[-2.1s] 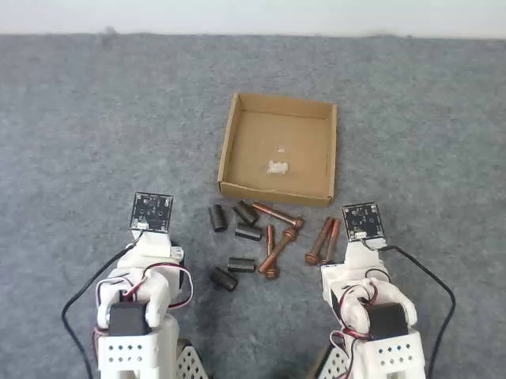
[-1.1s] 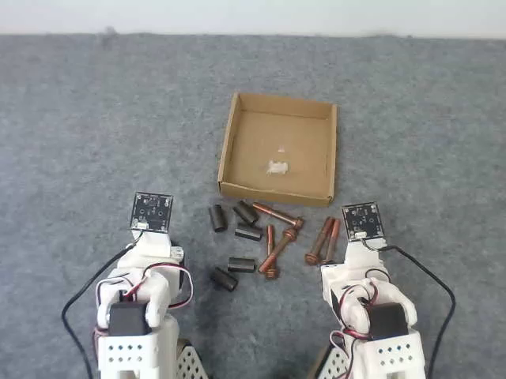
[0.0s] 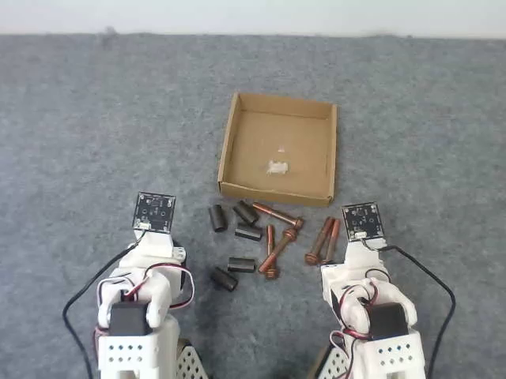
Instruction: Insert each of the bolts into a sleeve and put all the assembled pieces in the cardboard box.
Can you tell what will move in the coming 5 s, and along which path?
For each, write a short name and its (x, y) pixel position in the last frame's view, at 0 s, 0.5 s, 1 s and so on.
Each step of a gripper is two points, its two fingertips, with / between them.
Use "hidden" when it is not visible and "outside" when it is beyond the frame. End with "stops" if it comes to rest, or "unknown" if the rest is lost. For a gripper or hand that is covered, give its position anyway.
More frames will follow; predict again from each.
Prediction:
left gripper: (166, 257)/(160, 257) (148, 256)/(142, 256) (136, 257)/(130, 259) (134, 254)/(127, 255) (135, 253)/(128, 254) (135, 253)/(129, 254) (135, 253)/(129, 254) (135, 253)/(129, 254) (135, 253)/(129, 254) (130, 251)/(124, 253) (119, 246)/(112, 249)
right gripper: (340, 272)/(346, 272) (341, 272)/(348, 271) (347, 270)/(352, 268) (343, 271)/(348, 267) (342, 262)/(344, 256) (332, 259)/(333, 252) (321, 258)/(321, 252) (316, 252)/(316, 246) (315, 246)/(317, 238) (305, 241)/(310, 232) (278, 234)/(285, 222)

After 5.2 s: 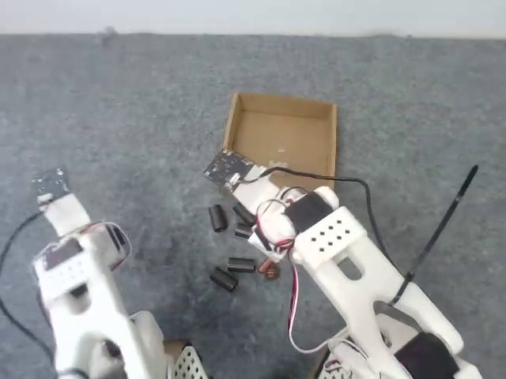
right gripper: (266, 231)/(274, 219) (259, 240)/(266, 225) (250, 249)/(256, 232) (246, 245)/(252, 227) (242, 233)/(248, 216) (242, 231)/(247, 214) (247, 238)/(251, 223) (292, 220)/(301, 210) (361, 211)/(375, 208) (381, 213)/(396, 213) (377, 215)/(392, 215)

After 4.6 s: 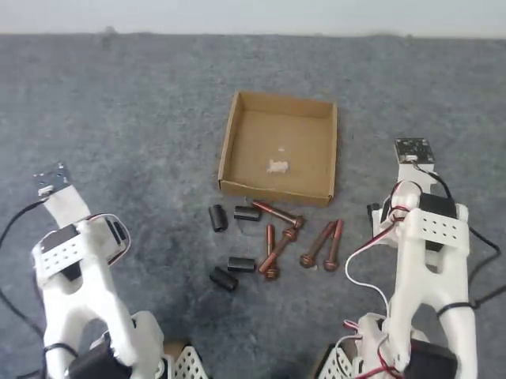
left gripper: (114, 237)/(108, 240) (114, 237)/(108, 240) (114, 237)/(108, 240) (114, 237)/(108, 240) (114, 237)/(108, 240) (114, 237)/(108, 240) (114, 237)/(108, 240) (114, 237)/(108, 240) (114, 237)/(108, 240) (129, 231)/(121, 233) (191, 230)/(180, 228)
right gripper: (383, 213)/(398, 214) (376, 215)/(391, 215) (370, 217)/(385, 216) (370, 219)/(385, 217) (371, 211)/(386, 213) (370, 219)/(384, 220) (369, 219)/(384, 220) (369, 219)/(383, 220) (369, 222)/(383, 222) (381, 230)/(395, 231) (398, 236)/(412, 239)

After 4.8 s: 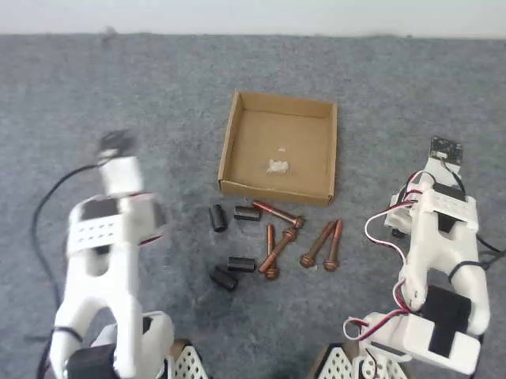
left gripper: (152, 221)/(142, 223) (250, 244)/(236, 236) (311, 257)/(297, 244) (313, 254)/(303, 245) (282, 242)/(274, 236) (186, 209)/(177, 209) (166, 204)/(157, 208) (166, 216)/(157, 217) (166, 221)/(157, 219) (183, 211)/(174, 207) (189, 199)/(182, 192)

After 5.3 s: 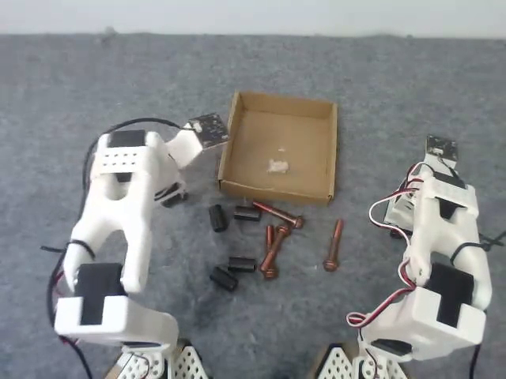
copper bolt: hidden hidden hidden hidden hidden hidden (179, 181) (186, 184) (194, 188) stops
left gripper: (166, 200)/(161, 192) (177, 197)/(171, 189) (188, 193)/(181, 187) (199, 190)/(191, 185) (185, 174)/(178, 166) (181, 169)/(174, 161) (190, 170)/(182, 165) (196, 172)/(184, 170) (201, 175)/(186, 175) (202, 182)/(185, 182) (200, 176)/(189, 178)

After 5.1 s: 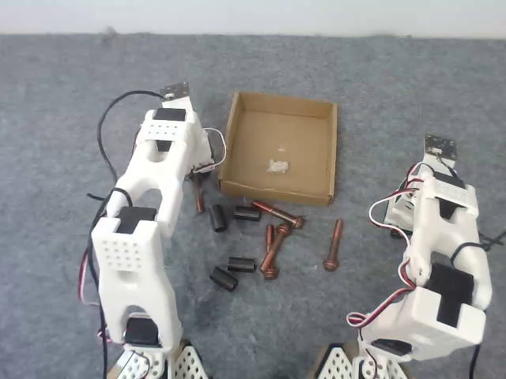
black metal sleeve: hidden hidden hidden hidden hidden (340, 99) (313, 97) (281, 142) (265, 181) (251, 194) (242, 205)
copper bolt: (197, 188) (194, 188) (183, 189) (164, 192) (165, 191) (165, 190) (165, 190) (165, 189) (165, 189) (167, 187) (172, 182)
left gripper: (200, 175)/(190, 178) (197, 175)/(188, 177) (187, 174)/(177, 174) (169, 174)/(159, 176) (169, 174)/(160, 174) (170, 173)/(161, 174) (170, 173)/(161, 174) (170, 172)/(161, 173) (170, 172)/(161, 173) (173, 171)/(164, 171) (179, 167)/(170, 167)
right gripper: (397, 238)/(411, 241) (397, 238)/(411, 241) (399, 228)/(413, 231) (402, 176)/(417, 179) (376, 124)/(392, 125) (330, 98)/(348, 95) (303, 97)/(322, 92) (272, 143)/(290, 138) (256, 182)/(274, 176) (242, 196)/(259, 189) (234, 207)/(251, 198)

